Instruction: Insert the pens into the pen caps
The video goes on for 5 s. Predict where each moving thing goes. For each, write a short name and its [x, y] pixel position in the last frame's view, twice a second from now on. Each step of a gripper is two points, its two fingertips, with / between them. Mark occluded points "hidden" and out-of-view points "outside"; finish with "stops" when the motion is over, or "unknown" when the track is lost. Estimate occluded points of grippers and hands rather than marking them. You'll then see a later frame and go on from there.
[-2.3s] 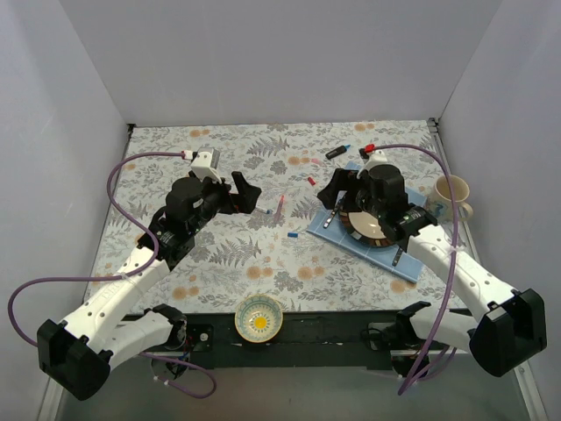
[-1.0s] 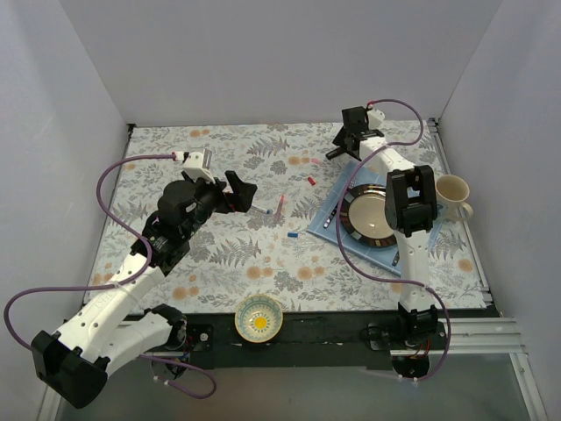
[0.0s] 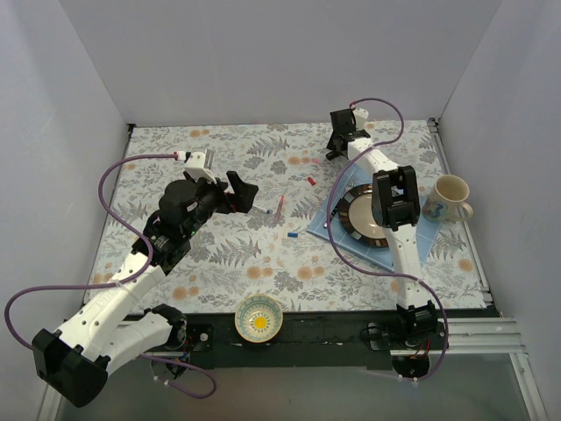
black highlighter with blue tip: [337, 152] [334, 154] [332, 154] [332, 156] [323, 162] [302, 173] [293, 181] [291, 190] [292, 204] [291, 206] [296, 203]
robot's left gripper: [227, 183]/[257, 185] [227, 183]/[256, 185] [227, 183]/[256, 185] [227, 182]/[257, 185] [243, 176]/[270, 170] [258, 171]/[275, 163] [275, 177]/[288, 172] [290, 186]/[292, 185] [294, 199]/[295, 200] [293, 198]/[293, 200] [276, 189]/[288, 193]
robot's right gripper: [336, 147]/[348, 152] [332, 151]/[343, 153] [326, 155]/[340, 156] [328, 157]/[335, 157] [329, 154]/[336, 153] [302, 181]/[309, 179] [288, 187]/[294, 184] [284, 193]/[293, 190] [286, 213]/[294, 207] [284, 223]/[284, 223] [288, 221]/[289, 221]

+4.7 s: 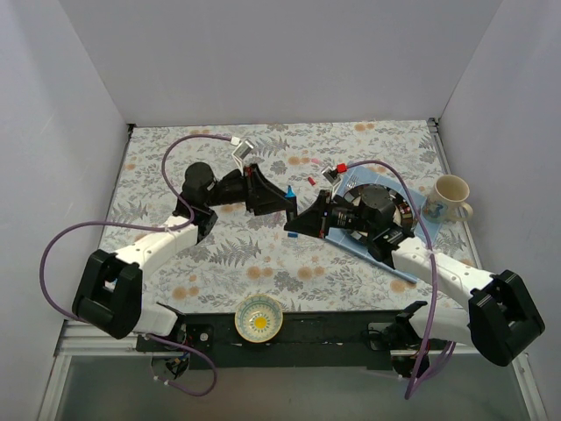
black highlighter with blue tip: [291, 206] [301, 200] [302, 206] [306, 206] [308, 205] [309, 205] [305, 205] [281, 227] [262, 231] stops
blue highlighter cap: hidden hidden hidden hidden hidden hidden [154, 252] [216, 212] [254, 205] [257, 211] [256, 211]
robot's left gripper: [291, 198]/[293, 204] [226, 185]/[246, 170] [125, 266]/[124, 235] [127, 290]/[121, 263] [123, 291]/[118, 269] [119, 282]/[117, 276] [144, 259]/[145, 253] [218, 204]/[222, 199] [253, 203]/[257, 199] [256, 208]/[260, 204] [253, 208]/[257, 204]
robot's right gripper: [285, 225]/[285, 224] [293, 220]/[294, 219] [297, 225]/[298, 224] [300, 224]/[301, 224] [302, 224]/[303, 223] [303, 223]/[304, 222] [300, 222]/[301, 222] [281, 244]/[282, 243] [260, 247]/[261, 247] stops

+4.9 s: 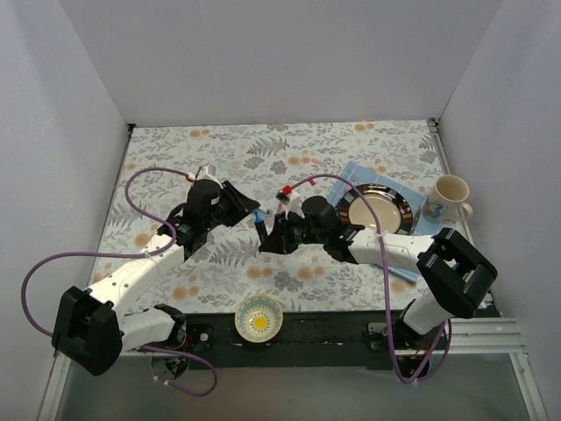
black highlighter with blue tip: [261, 231] [262, 229] [262, 228] [260, 220] [265, 218] [268, 222] [269, 224] [271, 224] [277, 218] [279, 211] [282, 201]
blue highlighter cap: [256, 210] [258, 213] [259, 215] hidden [264, 198] [265, 202] [267, 209] [269, 210] [271, 206] [271, 199] [274, 188]
robot's left gripper: [253, 208]/[258, 204] [254, 211]/[259, 207] [256, 213]/[261, 210] [252, 214]/[274, 207] [255, 193]/[275, 198] [263, 197]/[276, 208] [272, 198]/[275, 200] [276, 201]/[278, 202] [277, 199]/[279, 201] [275, 191]/[276, 192] [278, 182]/[280, 183]
robot's right gripper: [260, 247]/[261, 246] [261, 245]/[262, 245] [263, 244]/[264, 243] [257, 232]/[258, 232] [260, 236]/[261, 234] [263, 241]/[263, 240] [263, 243]/[263, 242] [264, 242]/[264, 240] [276, 235]/[275, 234] [280, 225]/[280, 224] [282, 216]/[282, 214]

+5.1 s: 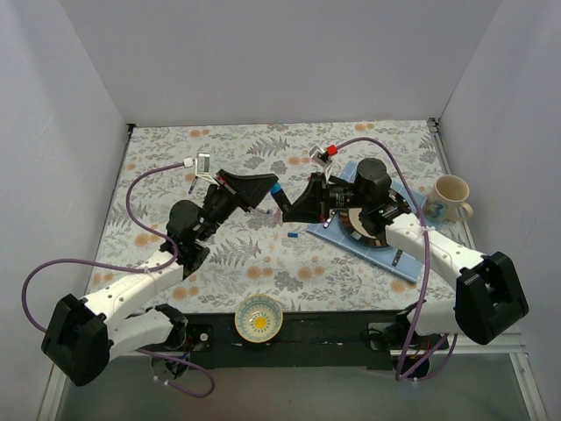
black highlighter with blue tip: [282, 200] [291, 189] [300, 182] [307, 182] [313, 181] [315, 191] [307, 194] [272, 209] [247, 238] [246, 253] [248, 255]
blue highlighter cap: [274, 187] [283, 178] [292, 172] [298, 172] [304, 170] [307, 179] [302, 179] [272, 193] [247, 224] [242, 240] [243, 242]
robot's left gripper: [279, 181]/[281, 181] [288, 173]/[289, 174] [297, 166]/[299, 167] [304, 170]/[306, 171] [317, 170]/[319, 172] [315, 183]/[317, 186] [317, 179]/[319, 182] [292, 188]/[294, 188] [245, 230]/[249, 228] [237, 243]/[244, 239] [243, 192]/[255, 190]
robot's right gripper: [282, 214]/[282, 212] [294, 201]/[294, 200] [300, 194]/[299, 193] [307, 195]/[306, 194] [314, 195]/[313, 193] [318, 209]/[317, 207] [308, 210]/[307, 208] [306, 205]/[308, 189] [312, 213]/[322, 198] [314, 208]/[327, 197] [316, 208]/[332, 203]

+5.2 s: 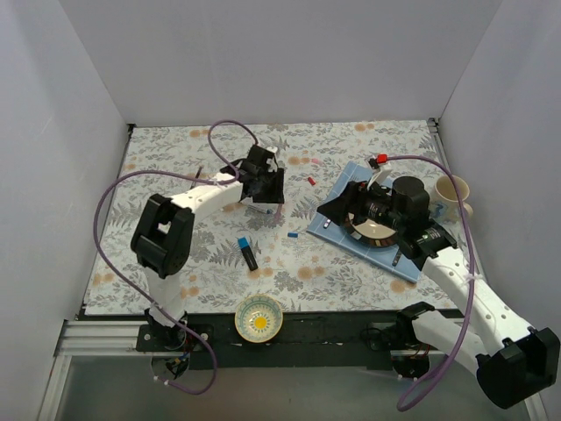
pink pen: [279, 209] [280, 210] [283, 214] [291, 211] [298, 207] [301, 209] [302, 210] [293, 206] [247, 190] [234, 190] [234, 190]
robot's left gripper: [271, 201]/[281, 201] [275, 211]/[282, 212] [281, 213]/[283, 214] [291, 207]/[293, 208] [300, 213]/[302, 214] [303, 209]/[305, 209] [303, 214]/[308, 215] [302, 216]/[304, 216] [247, 195]/[249, 195] [235, 199]/[238, 199] [235, 199]/[238, 199]
robot's right gripper: [318, 207]/[335, 203] [319, 207]/[336, 202] [323, 200]/[340, 197] [310, 193]/[324, 194] [303, 191]/[314, 194] [302, 195]/[307, 196] [300, 196]/[300, 196] [295, 195]/[303, 197] [300, 149]/[317, 144] [309, 163]/[322, 152] [312, 162]/[322, 154]

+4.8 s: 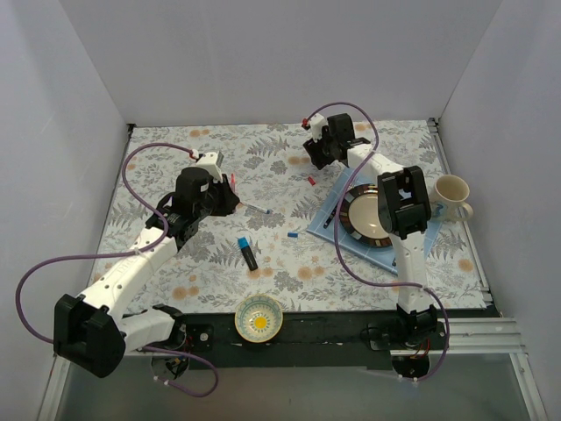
pink pen: [234, 190] [234, 190] [232, 190] [228, 189] [215, 180] stops
robot's left gripper: [235, 199]/[238, 199] [235, 199]/[238, 199] [234, 199]/[237, 199] [229, 197]/[232, 197] [217, 188]/[220, 188] stops
robot's right gripper: [313, 162]/[324, 152] [312, 165]/[322, 157] [314, 166]/[317, 163] [316, 161]/[316, 161] [306, 239]/[306, 239] [315, 268]/[315, 268] [314, 267]/[310, 259] [306, 260]/[302, 243] [285, 205]/[305, 207] [319, 228]/[325, 237] [316, 259]/[321, 266]

